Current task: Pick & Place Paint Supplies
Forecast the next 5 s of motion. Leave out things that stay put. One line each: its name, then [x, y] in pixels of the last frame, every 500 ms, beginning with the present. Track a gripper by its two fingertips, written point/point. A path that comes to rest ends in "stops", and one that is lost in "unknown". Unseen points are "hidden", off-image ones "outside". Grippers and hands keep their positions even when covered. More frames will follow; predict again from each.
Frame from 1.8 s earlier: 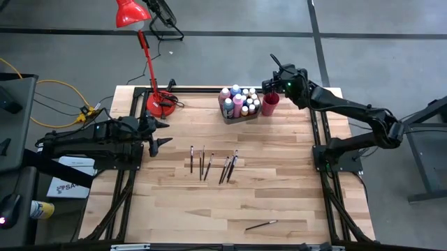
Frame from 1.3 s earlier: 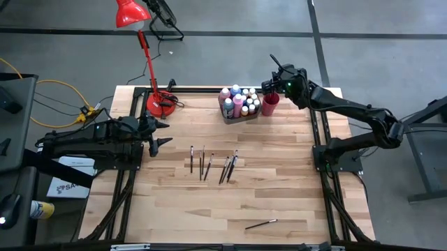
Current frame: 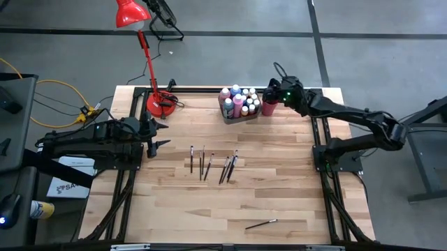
black paintbrush with silver ferrule: [262, 224] [262, 224] [262, 224] [262, 224] [262, 224] [262, 224] [262, 224] [262, 224] [262, 224] [261, 223] [257, 216]
robot's left gripper: [168, 127]/[170, 139] [168, 126]/[169, 139] [165, 124]/[166, 138] [174, 130]/[174, 143] [175, 132]/[174, 145] [175, 133]/[174, 146] stops
robot's right gripper: [268, 87]/[273, 87] [265, 113]/[268, 114] [271, 152]/[273, 150] [284, 198]/[283, 192] [290, 218]/[288, 211] [282, 222]/[280, 215] [279, 221]/[277, 214] [278, 223]/[276, 217] [277, 222]/[275, 216] [277, 219]/[277, 219] [271, 210]/[271, 210]

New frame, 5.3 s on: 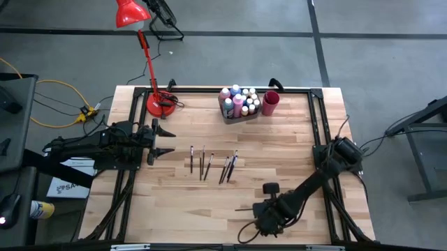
black paintbrush with silver ferrule: [252, 209] [256, 186] [250, 151] [252, 106] [254, 93] [254, 93] hidden hidden hidden hidden [270, 102]
robot's right gripper: [268, 208]/[268, 208] [279, 176]/[279, 176] [277, 135]/[277, 135] [290, 97]/[290, 97] [298, 86]/[298, 86] [293, 87]/[293, 87] [291, 90]/[290, 87] [284, 113]/[288, 106] [245, 137]/[252, 134] [238, 146]/[245, 146] [236, 156]/[243, 156]

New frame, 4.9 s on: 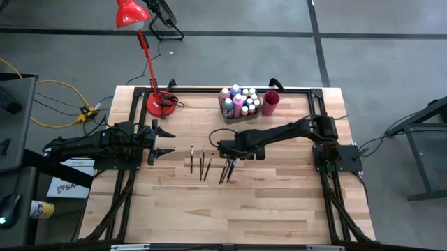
long dark paintbrush: [232, 167] [233, 167] [233, 167] [234, 166] [237, 164] [242, 158] [257, 127] [262, 104] hidden hidden hidden
robot's right gripper: [237, 155]/[244, 155] [236, 154]/[243, 155] [237, 157]/[244, 158] [239, 157]/[243, 158] [240, 158]/[240, 158] [248, 145]/[248, 145] [270, 101]/[270, 101] [284, 74]/[284, 74] [281, 78]/[281, 78] [273, 84]/[273, 84] [270, 92]/[275, 90]

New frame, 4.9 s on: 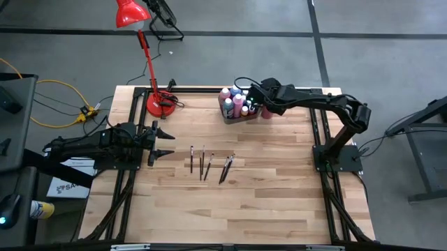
thin black paintbrush: [228, 169] [228, 169] [228, 169] [228, 169] [228, 169] [228, 169] [228, 169] [229, 169] [232, 169] [237, 164] [253, 142]
robot's right gripper: [271, 91]/[274, 91] [261, 101]/[270, 100] [247, 128]/[255, 128] [233, 144]/[240, 146] [227, 146]/[233, 148] [232, 152]/[237, 154] [233, 153]/[238, 155] [233, 156]/[238, 157] [236, 157]/[237, 157] [239, 154]/[239, 154] [253, 130]/[253, 130]

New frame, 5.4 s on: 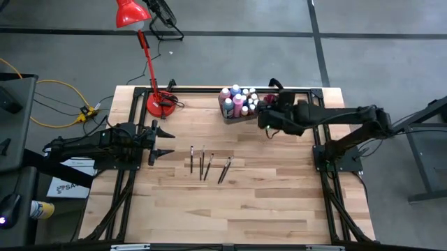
thin black paintbrush: [267, 123] hidden hidden hidden hidden hidden hidden [270, 104] stops
robot's left gripper: [175, 137]/[174, 150] [174, 135]/[174, 148] [174, 132]/[175, 145] [174, 132]/[175, 145] [174, 132]/[175, 145] [178, 133]/[179, 146] [186, 128]/[189, 139] [187, 141]/[194, 145] [188, 142]/[197, 147] [186, 143]/[196, 147] [187, 145]/[192, 147]
robot's right gripper: [275, 97]/[275, 97] [280, 74]/[280, 74] [272, 76]/[272, 76] [271, 86]/[271, 86] [271, 94]/[277, 94] [272, 102]/[281, 102] [285, 99]/[294, 97] [289, 101]/[298, 97] stops

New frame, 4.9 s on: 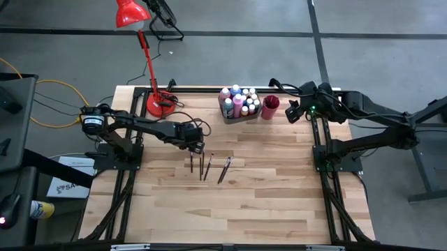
short black paintbrush: [191, 160] [191, 161] [186, 166] [186, 172] [186, 172] [186, 172] [187, 172] [188, 172] [193, 164] [200, 155] [226, 147]
robot's left gripper: [186, 144]/[193, 147] [188, 147]/[190, 148] [173, 147]/[179, 148] [173, 159]/[175, 168] [173, 163]/[170, 173] [176, 166]/[172, 176] [173, 169]/[170, 177] [172, 172]/[171, 173] [173, 172]/[172, 172] [186, 154]/[186, 154] [217, 128]/[217, 128]
robot's right gripper: [290, 101]/[298, 96] [290, 100]/[299, 95] [290, 101]/[299, 95] [292, 102]/[301, 96] [292, 102]/[301, 97] [292, 102]/[300, 97] [292, 102]/[300, 96] [292, 102]/[300, 96] [291, 103]/[300, 97] [276, 117]/[281, 110] [261, 124]/[262, 119]

